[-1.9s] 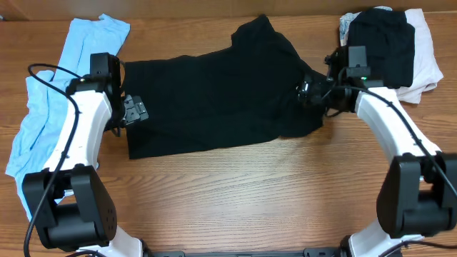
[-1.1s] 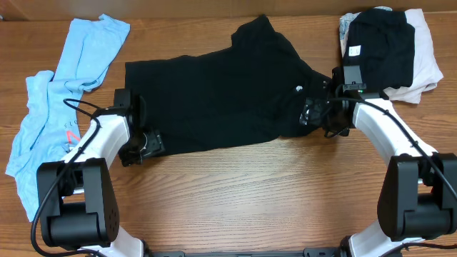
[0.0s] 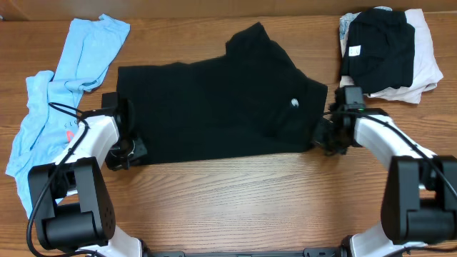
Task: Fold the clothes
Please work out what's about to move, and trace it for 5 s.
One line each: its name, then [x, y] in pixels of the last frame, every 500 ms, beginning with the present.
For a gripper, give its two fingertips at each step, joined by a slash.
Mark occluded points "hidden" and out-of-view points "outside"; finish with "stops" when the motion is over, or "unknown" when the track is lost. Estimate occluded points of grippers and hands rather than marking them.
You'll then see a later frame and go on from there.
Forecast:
black t-shirt: [221, 106] [235, 120] [235, 126] stops
robot's left gripper: [131, 163]/[131, 163] [129, 171]/[130, 171] [111, 175]/[144, 165] [107, 93]/[142, 85] [119, 80]/[150, 76] [127, 86]/[152, 84] [141, 86]/[141, 86] [133, 80]/[133, 80] [130, 79]/[130, 79] stops
robot's right gripper: [318, 144]/[318, 144] [336, 163]/[336, 163] [333, 161]/[345, 170] [302, 93]/[336, 97] [276, 60]/[307, 56] [278, 61]/[305, 57] [280, 52]/[301, 49] [264, 51]/[286, 49] [261, 53]/[280, 51] [266, 51]/[276, 50] [278, 50]/[278, 50]

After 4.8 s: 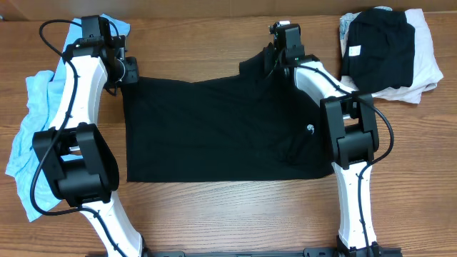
black t-shirt: [234, 126] [235, 128] [237, 132] [236, 141] [234, 144] [235, 145] [235, 146] [234, 146] [233, 145] [228, 141] [222, 136]
robot's left gripper: [130, 79]/[130, 79] [130, 78]/[130, 78] [128, 103]/[128, 103] [127, 112]/[127, 112] [130, 125]/[130, 125] [126, 138]/[139, 137] [118, 137]/[149, 132] [126, 146]/[156, 141] [142, 142]/[142, 142] [122, 109]/[122, 109] [140, 108]/[141, 108]
robot's right gripper: [274, 54]/[274, 54] [287, 45]/[287, 45] [299, 73]/[299, 73] [304, 101]/[305, 101] [306, 141]/[306, 141] [313, 137]/[313, 137] [295, 133]/[315, 136] [283, 118]/[306, 120] [287, 116]/[301, 117] [290, 111]/[291, 111] [290, 111]/[292, 111]

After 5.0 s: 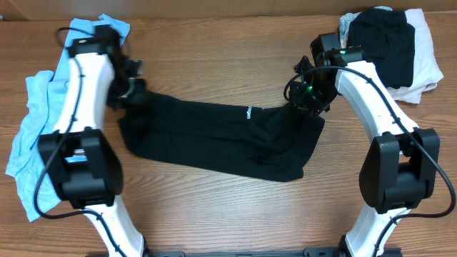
black t-shirt: [222, 136] [236, 139] [243, 140] [243, 140] [243, 140] [243, 140] [244, 140] [245, 140] [244, 139] [244, 138] [252, 138]
robot's left gripper: [140, 108]/[141, 108] [186, 109]/[186, 109] [203, 110]/[203, 110] [190, 113]/[218, 123] [183, 115]/[203, 123] [194, 128]/[194, 128] [216, 143]/[216, 143] [222, 143]/[246, 160] [203, 80]/[231, 98] [190, 76]/[220, 94] [161, 70]/[195, 83]
robot's right gripper: [290, 111]/[292, 111] [290, 111]/[292, 111] [290, 111]/[292, 111] [289, 111]/[293, 111] [288, 109]/[293, 109] [289, 109]/[294, 110] [292, 108]/[297, 108] [309, 109]/[319, 112] [299, 134]/[321, 141] [302, 140]/[303, 141] [342, 132]/[342, 132]

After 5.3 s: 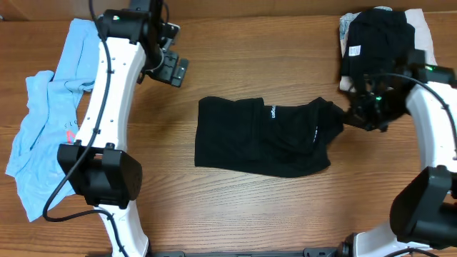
black t-shirt: [266, 136] [250, 136] [231, 134] [222, 134] [212, 134] [212, 134] [212, 134] [213, 133] [218, 133] [257, 114] [256, 114]
robot's left gripper: [142, 69]/[177, 79] [128, 56]/[164, 63] [125, 66]/[159, 72] [125, 63]/[159, 69] [125, 63]/[159, 69] [129, 66]/[163, 71] [151, 79]/[181, 83] [152, 77]/[182, 82] [152, 77]/[182, 82] [149, 75]/[180, 80] [133, 57]/[166, 62]
robot's right gripper: [337, 120]/[337, 120] [246, 107]/[246, 107] [196, 103]/[196, 103] [176, 112]/[177, 112] [168, 114]/[169, 113] [184, 105]/[198, 104] [242, 104]/[262, 104] [224, 164]/[243, 157] [235, 160]/[256, 155] [272, 126]/[293, 128] [204, 127]/[232, 109]

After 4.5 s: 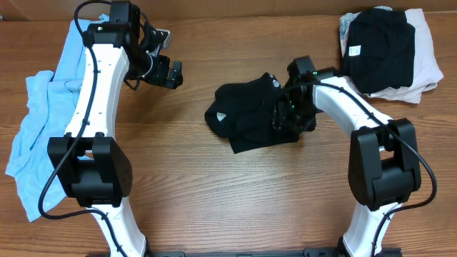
black t-shirt: [257, 114] [256, 114] [256, 114] [259, 114] [264, 102] [295, 65] [411, 13] [435, 23] [407, 28] [394, 28] [392, 30]
robot's left gripper: [149, 75]/[180, 80] [133, 57]/[166, 62] [132, 73]/[163, 75] stops
robot's right gripper: [272, 126]/[293, 128] [204, 127]/[232, 109] [220, 133]/[245, 115] [242, 124]/[251, 120] [252, 129]/[253, 128] [297, 54]/[299, 53] outside [446, 4]/[448, 4] [400, 20]/[401, 20] [371, 29]/[387, 23] [350, 12]/[384, 9]

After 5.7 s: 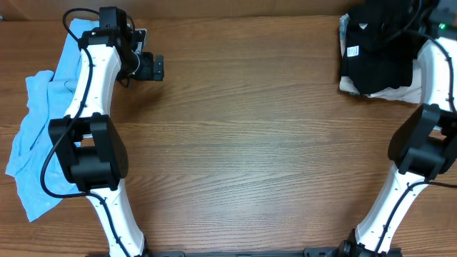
robot's left gripper: [132, 74]/[163, 73] [132, 74]/[163, 73] [132, 74]/[163, 73] [132, 74]/[163, 73] [132, 74]/[162, 73] [131, 74]/[162, 73] [132, 74]/[162, 74] [132, 74]/[162, 74] [132, 74]/[162, 74] [134, 68]/[166, 69] [139, 9]/[184, 20]
robot's right gripper: [380, 21]/[402, 25] [359, 37]/[388, 43] outside [363, 38]/[412, 36] [357, 33]/[406, 30] [340, 66]/[390, 55] [316, 141]/[356, 129] [306, 155]/[342, 141] stops

